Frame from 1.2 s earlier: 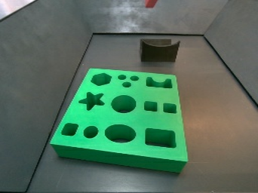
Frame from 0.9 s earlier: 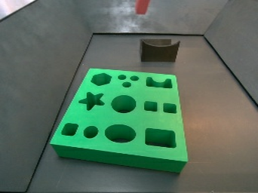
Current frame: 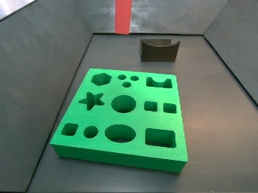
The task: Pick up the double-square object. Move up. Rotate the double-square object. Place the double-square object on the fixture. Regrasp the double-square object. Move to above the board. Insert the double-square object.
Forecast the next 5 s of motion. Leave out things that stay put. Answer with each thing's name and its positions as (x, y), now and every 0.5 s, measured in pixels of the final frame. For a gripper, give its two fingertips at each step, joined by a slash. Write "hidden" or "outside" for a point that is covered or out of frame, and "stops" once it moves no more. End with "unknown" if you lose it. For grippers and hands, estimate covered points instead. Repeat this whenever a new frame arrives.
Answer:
red double-square peg: (123, 16) (123, 17) (123, 17) (124, 18) (126, 18) (129, 18) (140, 21) (154, 24) (155, 27) (156, 30) (155, 33)
gripper: outside outside outside outside outside outside outside outside outside outside (157, 10)/(146, 1)

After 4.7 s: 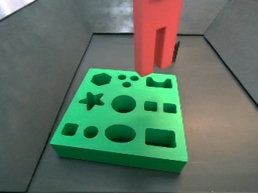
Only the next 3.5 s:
red double-square peg: (156, 31) (156, 36) (158, 43) (160, 51) (162, 64) (162, 72) (169, 73) (177, 74)
gripper: outside (153, 17)/(146, 7) (153, 24)/(151, 14) (153, 42)/(156, 32) (153, 58)/(156, 47) (157, 64)/(159, 52) (166, 64)/(166, 53) (175, 65)/(173, 53)

